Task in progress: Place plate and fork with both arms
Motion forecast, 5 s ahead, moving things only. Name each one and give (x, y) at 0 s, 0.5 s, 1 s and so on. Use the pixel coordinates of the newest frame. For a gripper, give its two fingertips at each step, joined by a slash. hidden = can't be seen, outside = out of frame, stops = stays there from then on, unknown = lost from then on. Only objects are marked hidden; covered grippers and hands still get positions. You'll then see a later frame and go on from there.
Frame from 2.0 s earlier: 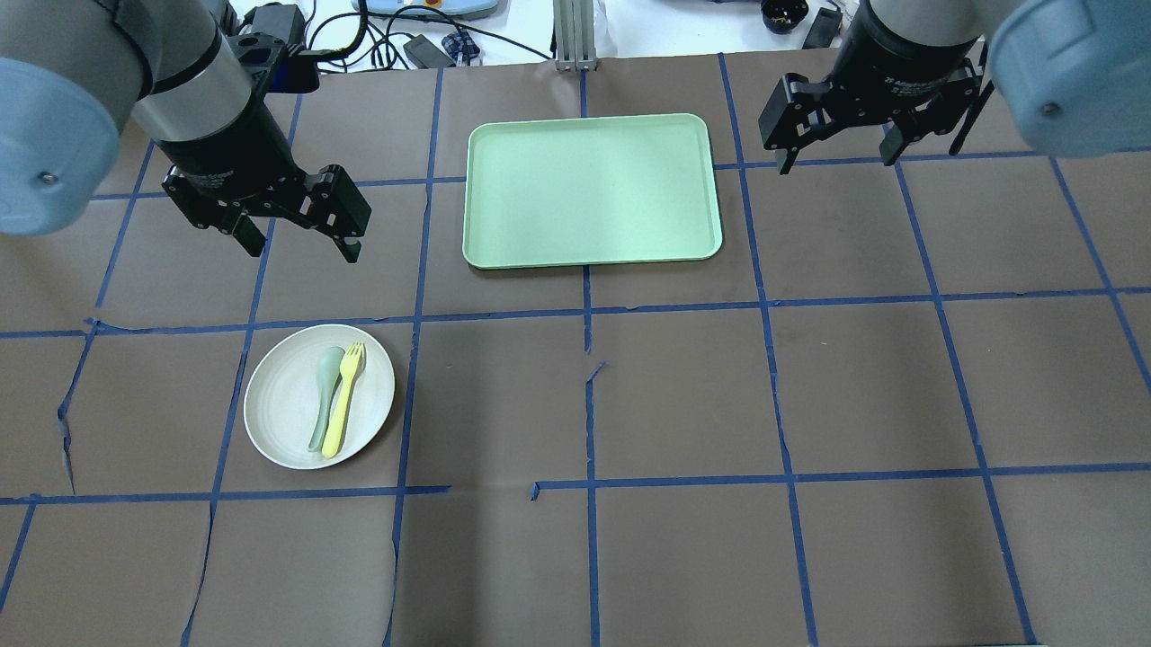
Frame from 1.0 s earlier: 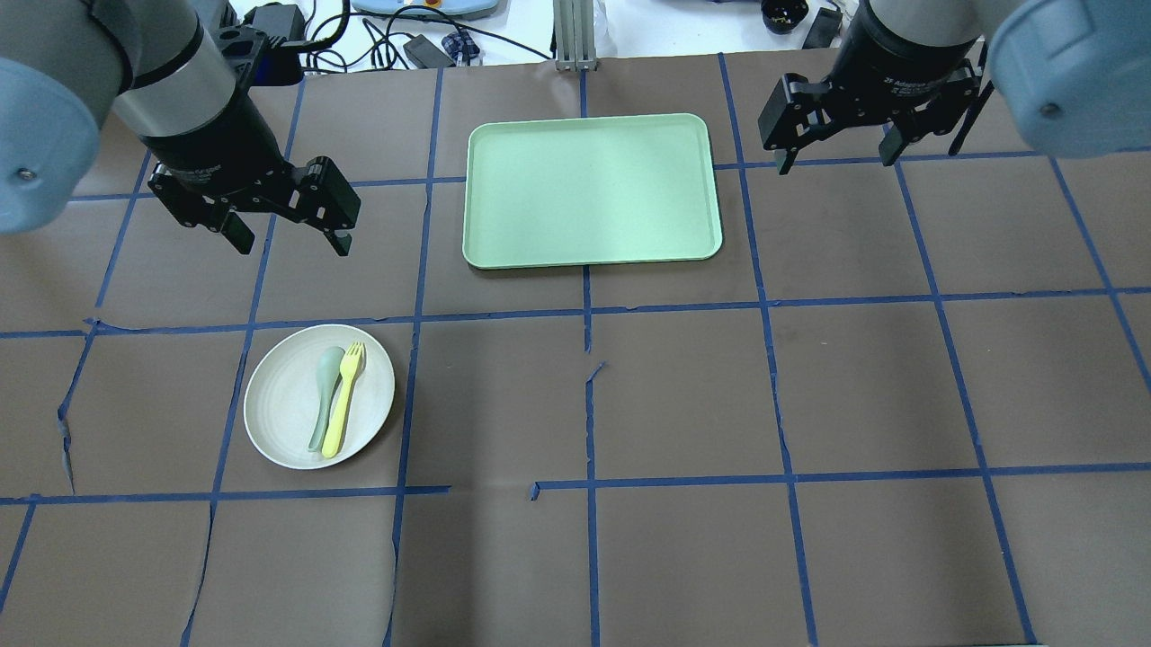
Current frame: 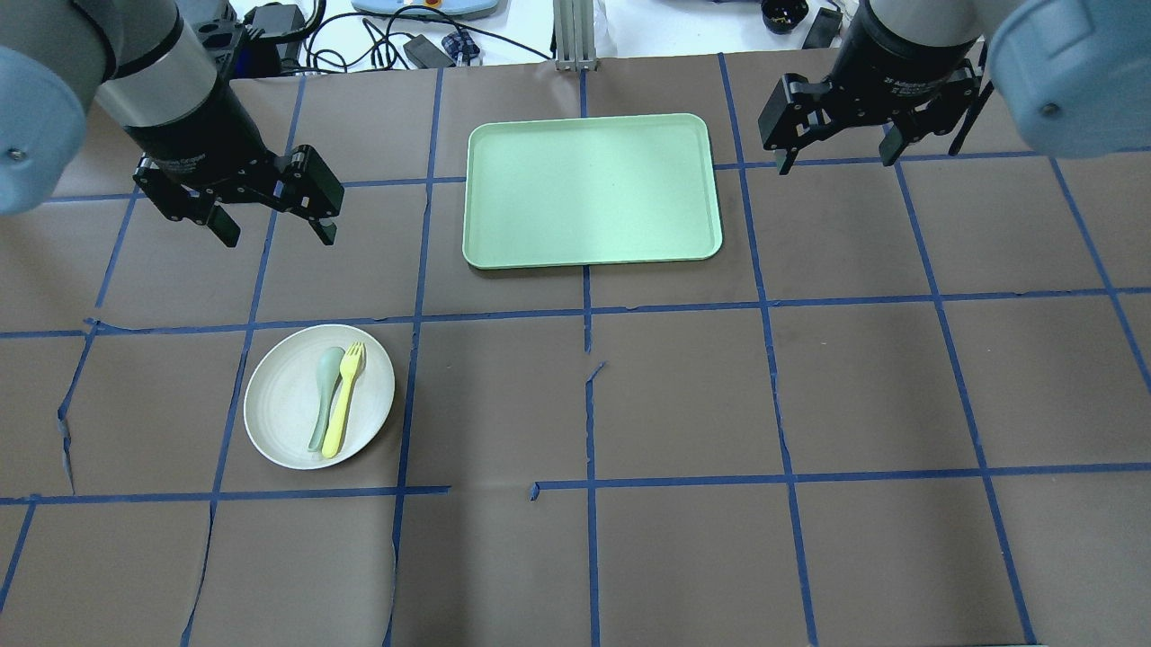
white round plate: (318, 395) (318, 395) (318, 395) (318, 395) (318, 395) (319, 395) (328, 390) (330, 365) (313, 298) (375, 216) (477, 168)
yellow plastic fork: (342, 399) (342, 399) (342, 399) (342, 399) (342, 399) (343, 399) (351, 392) (350, 362) (335, 298) (395, 220) (494, 175)
pale green spoon: (326, 395) (326, 395) (326, 395) (326, 395) (326, 395) (327, 395) (334, 391) (330, 369) (313, 303) (376, 225) (476, 181)
robot's left gripper: (238, 240)/(328, 237) (183, 267)/(267, 253) (146, 305)/(216, 291) (186, 365)/(242, 352) (236, 388)/(276, 375) (245, 396)/(283, 383) (266, 394)/(272, 392) (262, 381)/(264, 380) (234, 313)/(237, 312) (299, 211)/(301, 211) (412, 154)/(415, 154)

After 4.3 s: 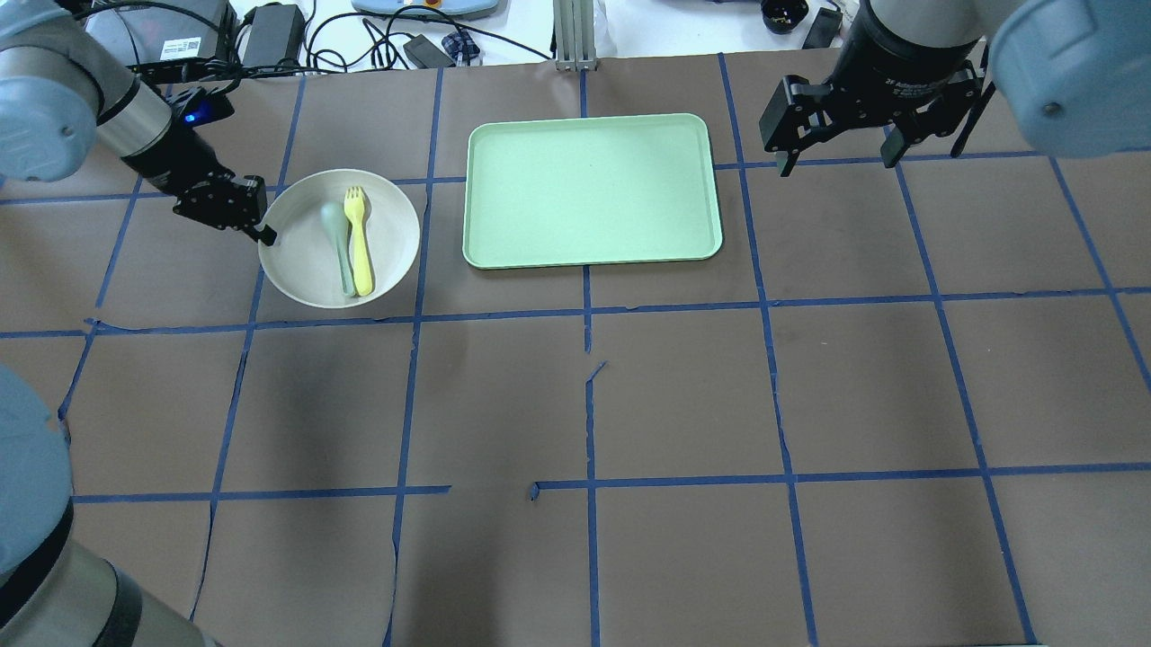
white round plate: (338, 237) (440, 178) (542, 165) (569, 179) (596, 193) (604, 199) stops
yellow plastic fork: (360, 241) (458, 185) (558, 171) (583, 185) (607, 200) (615, 206) stops
pale green spoon: (340, 244) (440, 190) (540, 180) (564, 192) (588, 204) (595, 210) stops
robot's left gripper: (267, 244)/(269, 243) (372, 166)/(374, 166) (477, 156)/(480, 156) (523, 172)/(525, 172) (540, 183)/(542, 183) (536, 172)/(561, 176) (459, 144)/(513, 146) (280, 122)/(349, 125) (211, 176)/(299, 175) (239, 232)/(327, 223) (252, 232)/(340, 227)
robot's right gripper: (786, 167)/(881, 160) (786, 166)/(881, 159) (787, 165)/(882, 158) (787, 164)/(883, 158) (786, 164)/(882, 158) (785, 164)/(881, 158) (782, 158)/(876, 151) (738, 151)/(824, 152) (651, 162)/(718, 177) (609, 180)/(667, 196) (601, 190)/(655, 205)

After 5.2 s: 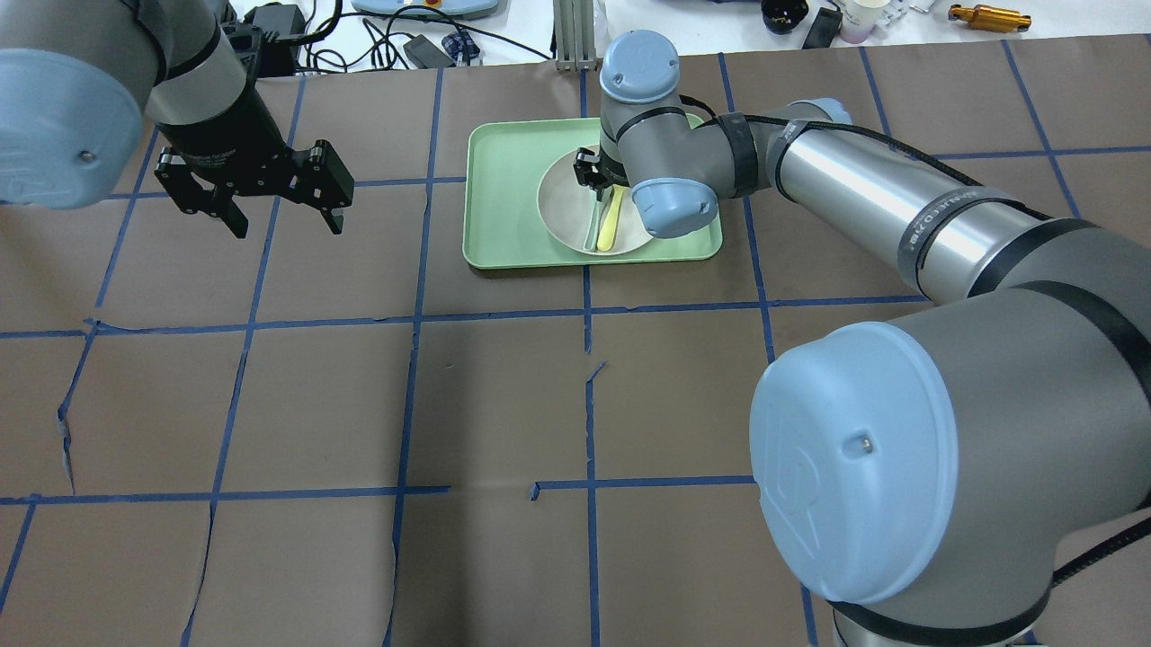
yellow plastic fork: (615, 207) (615, 207) (614, 207) (614, 208) (615, 208) (634, 195) (672, 181) (691, 187) (693, 198) stops
robot's left gripper: (249, 232)/(336, 227) (254, 235)/(341, 230) (257, 235)/(344, 231) (257, 241)/(344, 237) (258, 243)/(345, 239) (260, 251)/(346, 248) stops
robot's right gripper: (602, 191)/(649, 205) (607, 199)/(640, 208) (606, 210)/(636, 218) (604, 216)/(631, 223) (611, 219)/(624, 222) (621, 204)/(634, 206) (668, 189)/(682, 190) (687, 204)/(700, 205) (687, 211)/(700, 212) (678, 211)/(711, 213) (671, 200)/(730, 204)

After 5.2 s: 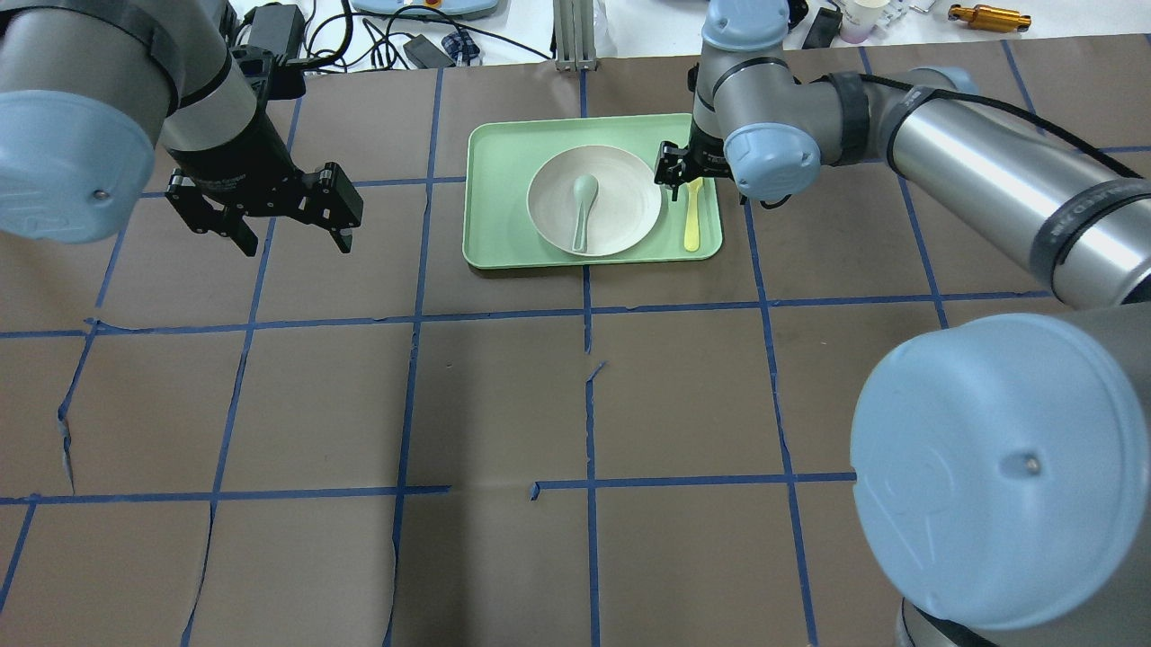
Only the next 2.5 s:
robot's left gripper: (258, 249)/(345, 246) (269, 234)/(354, 229) (283, 228)/(368, 222) (276, 231)/(362, 226) stops
robot's right gripper: (680, 194)/(742, 198) (707, 157)/(780, 161) (741, 143)/(829, 144) (762, 170)/(857, 161) stops

